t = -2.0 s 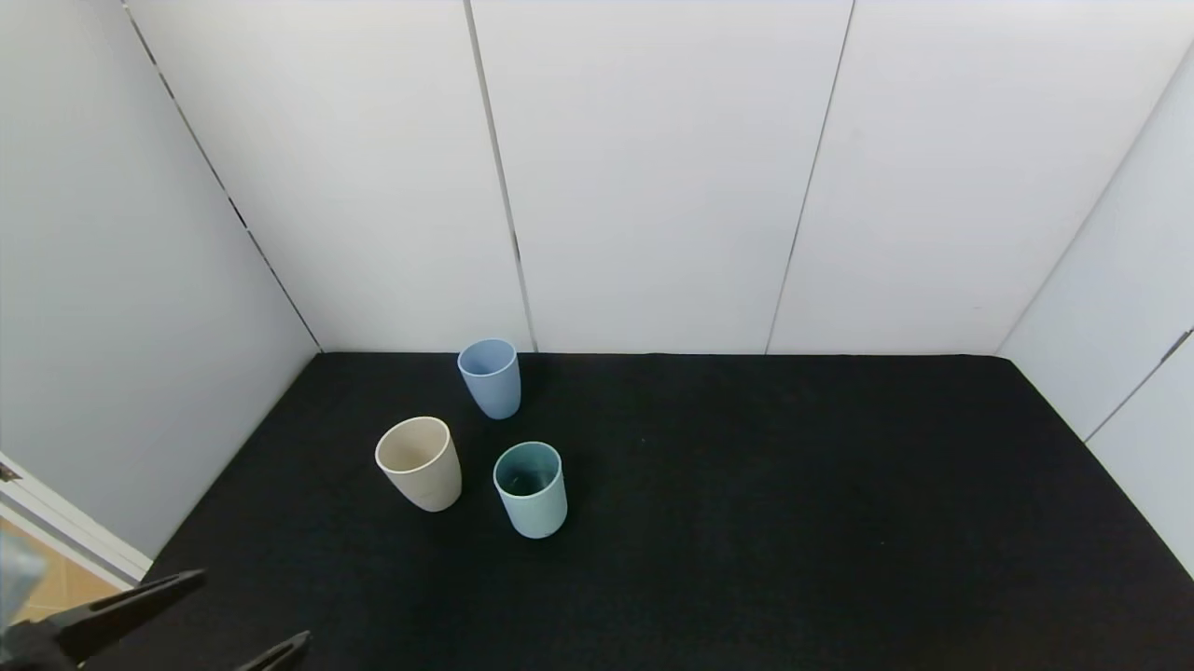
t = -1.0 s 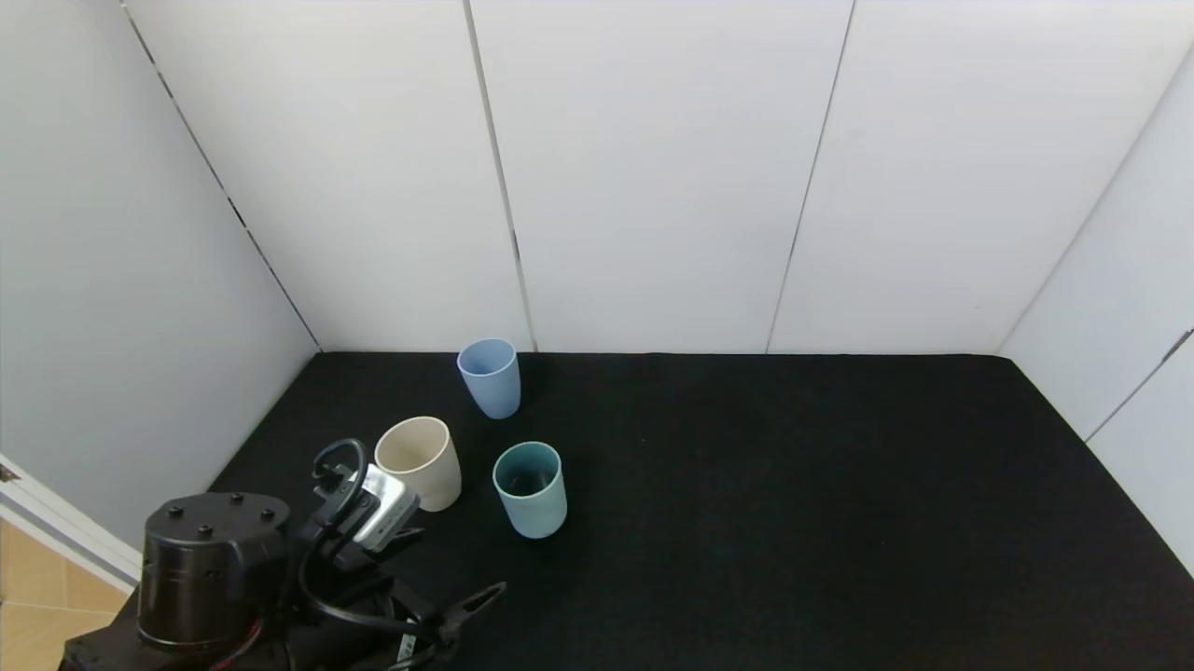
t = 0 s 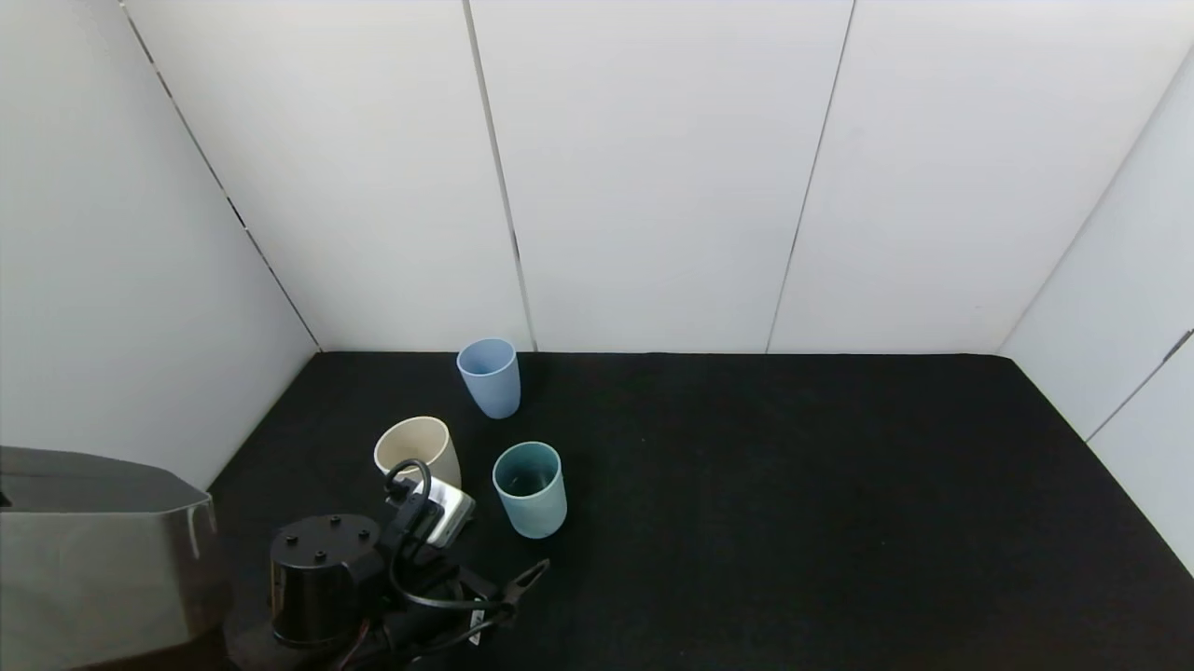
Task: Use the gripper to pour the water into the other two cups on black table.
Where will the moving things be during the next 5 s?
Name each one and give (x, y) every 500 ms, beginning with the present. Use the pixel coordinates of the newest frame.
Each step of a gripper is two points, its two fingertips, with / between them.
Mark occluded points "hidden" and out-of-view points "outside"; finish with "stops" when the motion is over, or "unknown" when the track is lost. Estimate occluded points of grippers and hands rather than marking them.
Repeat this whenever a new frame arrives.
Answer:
teal cup: (530, 490) (530, 490) (530, 490) (530, 490) (529, 489) (528, 486) (521, 480) (487, 435) (405, 390) (311, 356) (307, 381)
robot's left gripper: (467, 527)/(539, 565) (482, 514)/(553, 550) (495, 496)/(564, 529) (498, 478)/(567, 509) (500, 470)/(568, 498) (512, 472)/(558, 491) (506, 465)/(552, 484) (474, 422)/(522, 439) (401, 359)/(456, 375) (293, 339)/(352, 361) (256, 366)/(315, 395)

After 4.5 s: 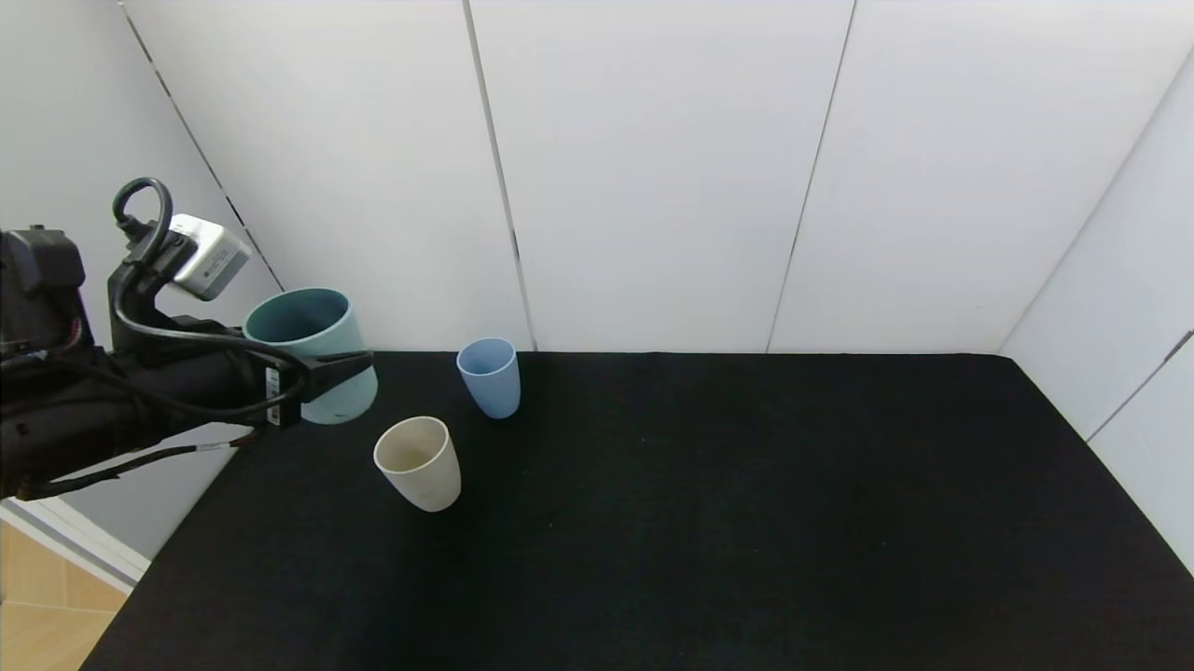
teal cup: (312, 354) (308, 379) (304, 404) (303, 418) (311, 421) (323, 420) (336, 419) (345, 417) stops
robot's left gripper: (298, 337)/(357, 358) (258, 364)/(317, 393) (273, 385)/(325, 419) (288, 398)/(334, 436) (284, 400)/(324, 445) (296, 397)/(332, 446) (304, 390)/(333, 442) (313, 392)/(338, 445) stops

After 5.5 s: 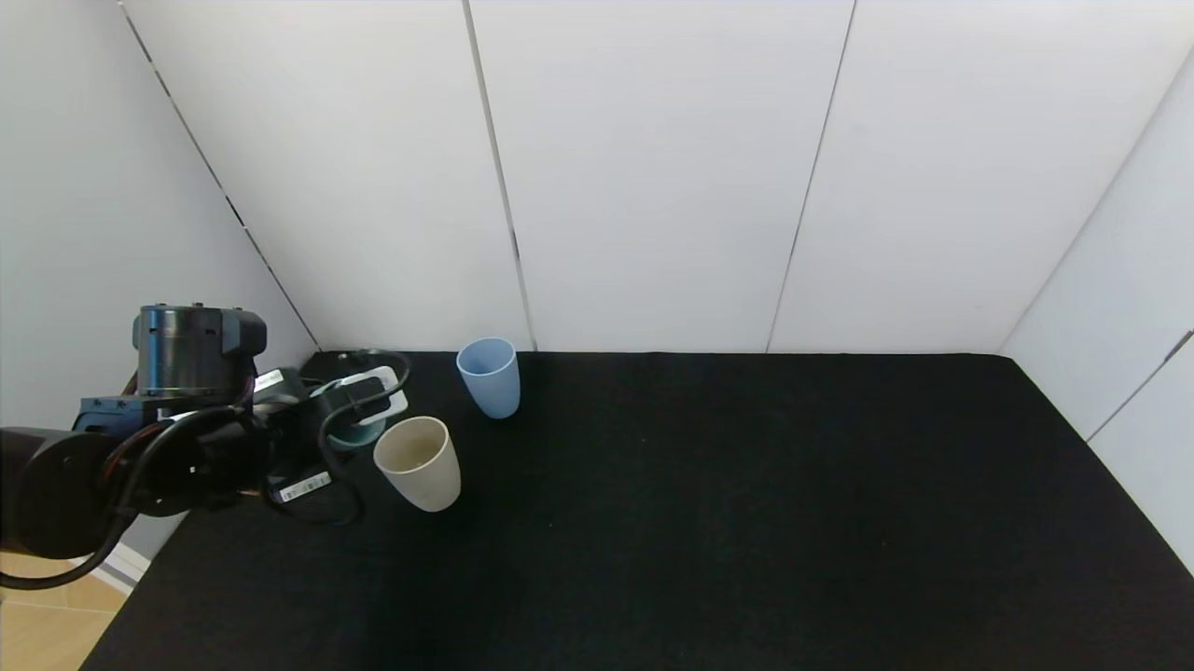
teal cup: (349, 421) (343, 402) (357, 357) (402, 328) (435, 327) (446, 328) stops
robot's left gripper: (317, 394)/(342, 448) (305, 383)/(344, 430) (320, 334)/(362, 376) (380, 303)/(416, 340) (405, 310)/(436, 349) (423, 310)/(446, 352) (421, 308)/(441, 352) (415, 310)/(433, 355) stops

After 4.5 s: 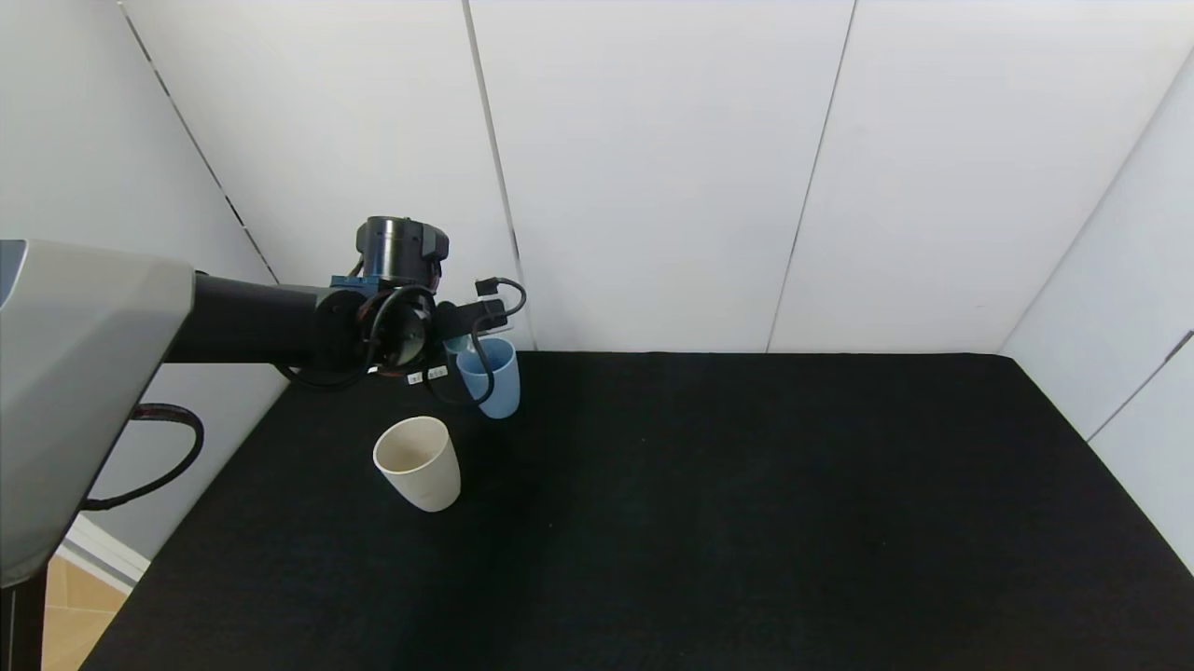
teal cup: (446, 330) (446, 330) (445, 330) (432, 329) (371, 328) (279, 346) (220, 461) (211, 540) (242, 557) (286, 557) (316, 564)
robot's left gripper: (416, 308)/(430, 355) (416, 309)/(430, 356) (416, 306)/(430, 354) (406, 311)/(426, 357) (344, 306)/(383, 347) (246, 309)/(311, 351) (194, 430)/(275, 459) (191, 514)/(273, 529) (214, 555)/(292, 561) (268, 525)/(338, 528) (296, 559)/(361, 562)

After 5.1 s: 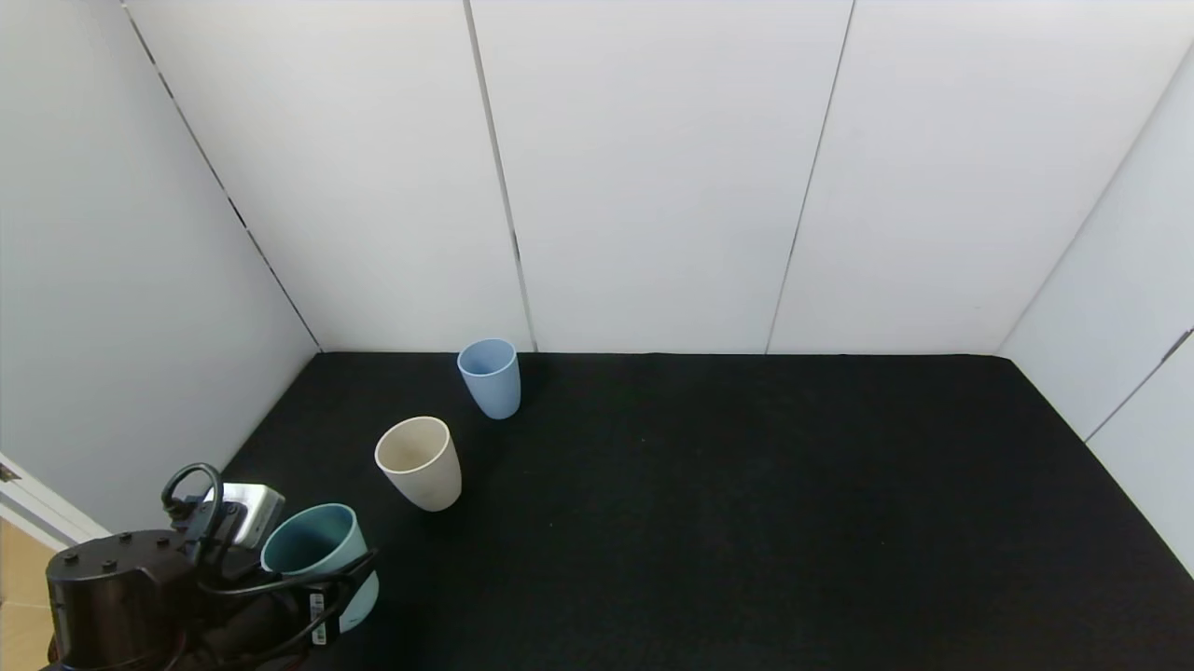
robot's left gripper: (300, 556)/(364, 559) (315, 553)/(377, 555) (319, 562)/(380, 564) (318, 554)/(380, 555) (320, 556)/(381, 557) (321, 556)/(382, 557) (316, 556)/(378, 556) (306, 555)/(385, 555) (294, 548)/(384, 547) (280, 529)/(377, 529) (262, 517)/(365, 519)

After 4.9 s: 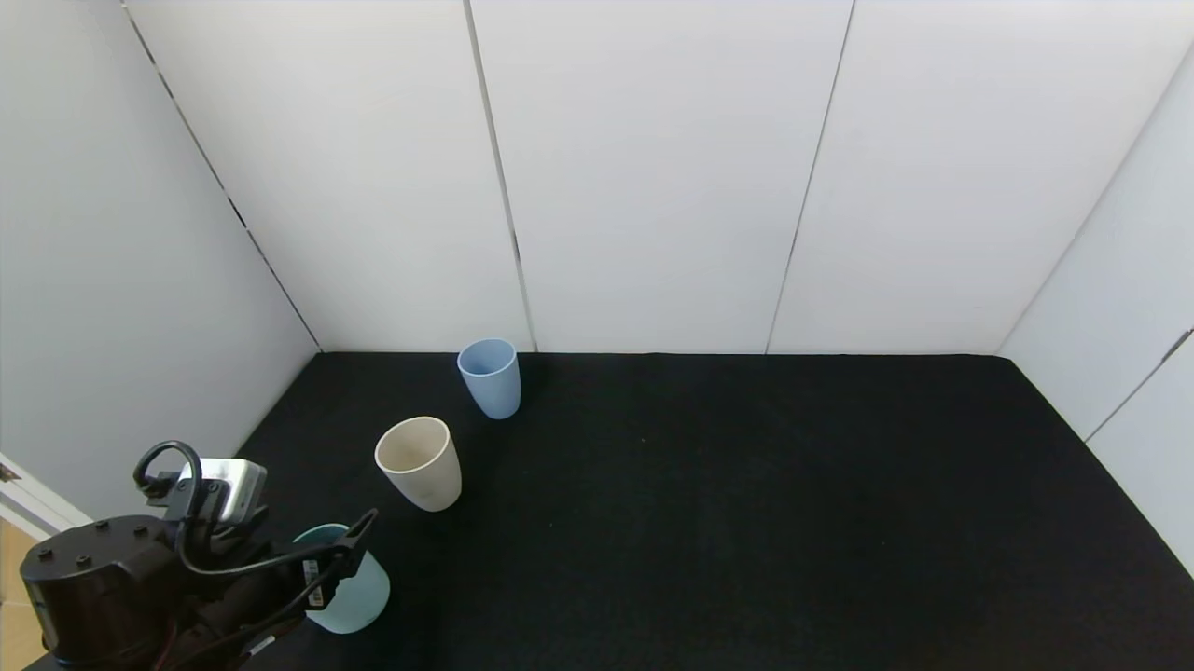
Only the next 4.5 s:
robot's left gripper: (265, 517)/(367, 518) (222, 521)/(336, 526) (146, 565)/(278, 573) (24, 635)/(180, 652) outside outside outside outside outside outside

